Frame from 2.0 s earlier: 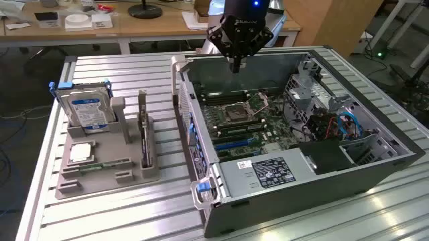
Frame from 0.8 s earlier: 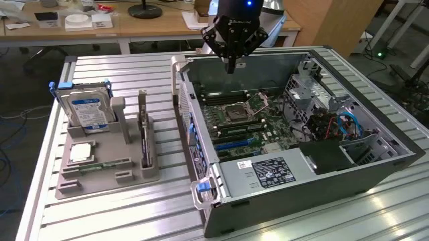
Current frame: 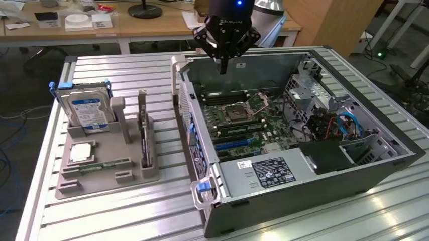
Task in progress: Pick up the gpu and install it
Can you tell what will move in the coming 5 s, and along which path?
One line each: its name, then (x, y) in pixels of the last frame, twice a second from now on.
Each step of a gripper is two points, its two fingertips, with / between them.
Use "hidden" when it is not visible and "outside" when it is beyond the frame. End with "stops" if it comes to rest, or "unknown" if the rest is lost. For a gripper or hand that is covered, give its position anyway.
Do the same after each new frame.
gripper: (221, 71)/(221, 71) (215, 72)/(215, 72) (210, 72)/(210, 72) (205, 73)/(205, 73) (199, 73)/(199, 73) (193, 74)/(193, 74) (186, 74)/(186, 74) (179, 75)/(178, 75) (172, 76)/(172, 76) (165, 76)/(165, 76) (157, 77)/(157, 77)

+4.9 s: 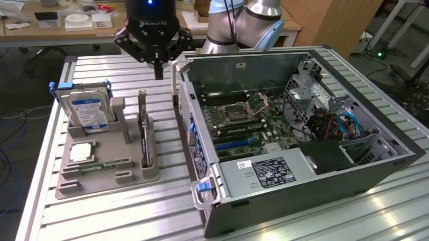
gripper: (158, 77)/(158, 77) (150, 78)/(150, 78) (143, 78)/(143, 78) (137, 79)/(137, 79) (137, 79)/(137, 79) (137, 79)/(137, 79) (138, 79)/(136, 79) (144, 79)/(130, 79) (148, 78)/(125, 79) (150, 78)/(123, 80) (149, 82)/(123, 84)

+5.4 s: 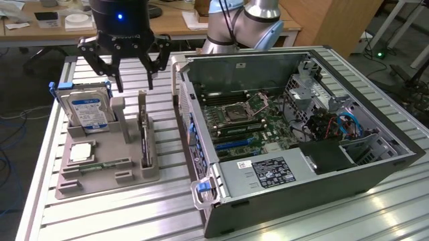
gripper: (149, 87)/(122, 90) (150, 94)/(123, 96) (150, 98)/(123, 101) (151, 101)/(121, 104) (151, 105)/(121, 108) (151, 108)/(122, 111) (152, 111)/(123, 114) (152, 115)/(124, 117) (152, 118)/(124, 120) (151, 120)/(123, 122) (153, 121)/(126, 124)

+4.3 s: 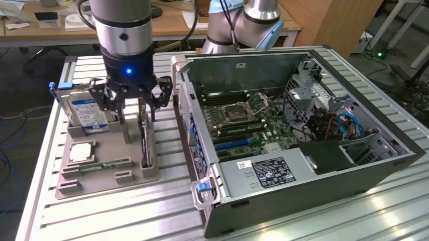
gripper: (151, 119)/(123, 121) (152, 121)/(124, 123) (154, 123)/(127, 125) (154, 125)/(127, 128) (154, 128)/(128, 131) (155, 130)/(129, 134) (156, 133)/(130, 136) (156, 134)/(131, 138) (156, 133)/(131, 137) (156, 136)/(132, 139) (156, 138)/(132, 142)

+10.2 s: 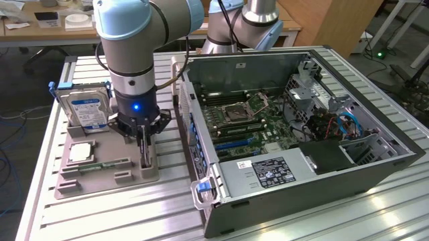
graphics card: (143, 136) (142, 133) (142, 128) (141, 123) (139, 115) (137, 108) (135, 101) (134, 93) (132, 84) (130, 75) (127, 65)
gripper: (148, 143)/(140, 143) (147, 139)/(139, 140) (146, 133)/(138, 134) (145, 127)/(137, 128) (144, 120)/(135, 121) (143, 113)/(134, 113) (141, 105)/(132, 106) (140, 97)/(130, 97) (138, 88)/(128, 88) (137, 78)/(126, 78) (135, 68)/(124, 69)

